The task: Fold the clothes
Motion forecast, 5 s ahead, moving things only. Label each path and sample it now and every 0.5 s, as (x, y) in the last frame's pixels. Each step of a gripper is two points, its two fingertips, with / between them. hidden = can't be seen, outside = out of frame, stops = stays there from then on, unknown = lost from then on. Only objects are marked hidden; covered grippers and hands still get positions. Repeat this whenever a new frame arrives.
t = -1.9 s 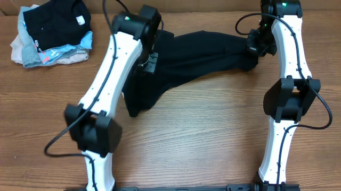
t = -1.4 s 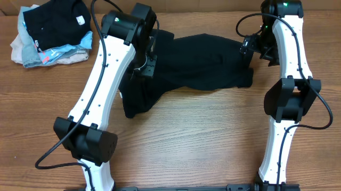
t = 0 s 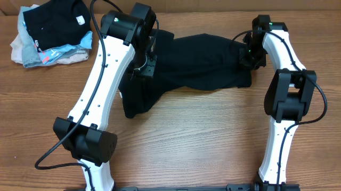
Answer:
black t-shirt: (178, 67) (179, 68) (179, 68) (179, 69) (180, 69) (181, 69) (185, 69) (190, 69) (194, 71) (194, 81) (193, 90)
robot's left gripper: (142, 78)/(143, 78) (142, 78)/(143, 78) (142, 77)/(143, 78) (142, 77)/(144, 77) (142, 77)/(144, 77) (142, 77)/(144, 77) (141, 77)/(141, 77) (139, 68)/(139, 68) (136, 86)/(136, 86) (127, 104)/(142, 106) (146, 75)/(160, 76)
robot's right gripper: (240, 69)/(245, 70) (245, 63)/(253, 64) (234, 59)/(247, 61) (216, 67)/(230, 71) (219, 63)/(231, 70) (227, 70)/(230, 72) (243, 68)/(243, 68) (252, 55)/(253, 55) (262, 65)/(262, 65) (254, 102)/(268, 107) (248, 87)/(274, 96)

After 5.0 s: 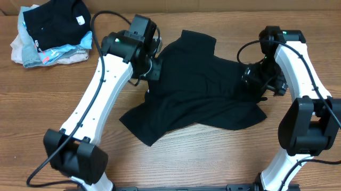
black t-shirt: (193, 90) (193, 90) (193, 90) (184, 88) (173, 85) (167, 83) stops
robot's left gripper: (146, 75)/(160, 76) (164, 76)/(164, 76) (161, 73)/(162, 73) (142, 66)/(142, 66) (116, 64)/(116, 64) (96, 46)/(96, 46) (110, 58)/(110, 58) (120, 68)/(120, 68) (119, 67)/(119, 67) (115, 67)/(116, 66) (115, 67)/(116, 66)
robot's right gripper: (248, 87)/(274, 96) (257, 72)/(260, 74) (252, 72)/(254, 73) (245, 79)/(248, 80) (240, 65)/(248, 68) (245, 45)/(259, 49) (239, 76)/(241, 77) (239, 79)/(240, 79) (252, 68)/(252, 68) (252, 57)/(261, 63) (235, 74)/(247, 80)

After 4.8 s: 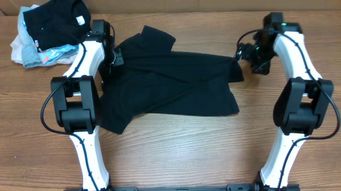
black t-shirt: (165, 82) (165, 82) (165, 82) (170, 76) stops
robot's left gripper: (115, 67)/(116, 66) (115, 67)/(116, 66) (115, 67)/(116, 66) (114, 67)/(116, 67) (113, 71)/(114, 71) (106, 55)/(112, 53) (112, 55)/(135, 47) (117, 55)/(139, 48) stops
robot's right gripper: (233, 62)/(252, 71) (235, 78)/(246, 83) (241, 77)/(241, 78) (262, 29)/(268, 32) (255, 39)/(278, 49) (244, 46)/(266, 57) (218, 52)/(238, 58) (215, 59)/(231, 63) (217, 62)/(227, 65) (217, 67)/(228, 70) (221, 67)/(222, 67)

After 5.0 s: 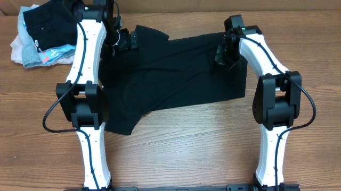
black t-shirt: (168, 74) (168, 74) (169, 73) (170, 74) (171, 76) (174, 81) stops
robot's left gripper: (115, 55)/(138, 48) (115, 56)/(138, 49) (113, 58)/(136, 52) (112, 60)/(136, 54) (111, 64)/(135, 58) (103, 65)/(128, 61) (101, 63)/(128, 58) (99, 67)/(126, 62) (93, 96)/(122, 91) (95, 123)/(120, 115) (94, 133)/(116, 122)
robot's right gripper: (221, 67)/(222, 67) (223, 68)/(223, 68) (240, 76)/(240, 76) (251, 88)/(252, 88) (259, 103)/(259, 103) (256, 127)/(256, 127) (234, 108)/(258, 121) (250, 89)/(268, 107) (246, 82)/(263, 101) stops

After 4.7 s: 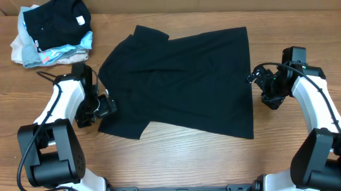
black t-shirt: (175, 82) (175, 82) (175, 83) (175, 84) (174, 85) (174, 87) (173, 88) (172, 89) (172, 90) stops
robot's left gripper: (92, 124)/(115, 114) (96, 134)/(117, 123) (108, 132)/(108, 132) (106, 129)/(106, 129) (104, 139)/(104, 139) (105, 132)/(118, 126) (106, 104)/(128, 96) (121, 90)/(121, 90) (106, 103)/(106, 103) (99, 107)/(100, 107) (106, 93)/(109, 91)
robot's right gripper: (246, 82)/(262, 101) (246, 81)/(263, 99) (246, 81)/(263, 99) (246, 82)/(263, 100) (245, 84)/(262, 102) (245, 84)/(262, 102) (244, 80)/(260, 96) (239, 87)/(240, 88) (236, 100)/(236, 100) (249, 107)/(249, 107) (250, 87)/(254, 90)

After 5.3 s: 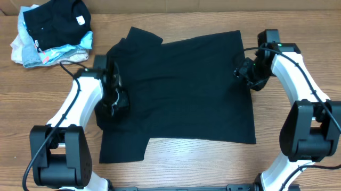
robot's left gripper: (119, 111)/(128, 108) (113, 125)/(116, 123) (125, 136)/(125, 136) (124, 127)/(124, 127) (108, 121)/(108, 121) (108, 124)/(108, 124) (99, 132)/(99, 132) (99, 78)/(109, 74) (121, 66)/(121, 66) (122, 62)/(122, 62) (122, 45)/(122, 45)
robot's right gripper: (234, 77)/(246, 86) (221, 73)/(228, 76) (231, 79)/(232, 79) (248, 87)/(248, 87) (223, 89)/(226, 90) (233, 94)/(233, 94) (252, 95)/(252, 95) (239, 68)/(255, 77) (221, 63)/(225, 64) (217, 63)/(221, 64) (217, 65)/(223, 66)

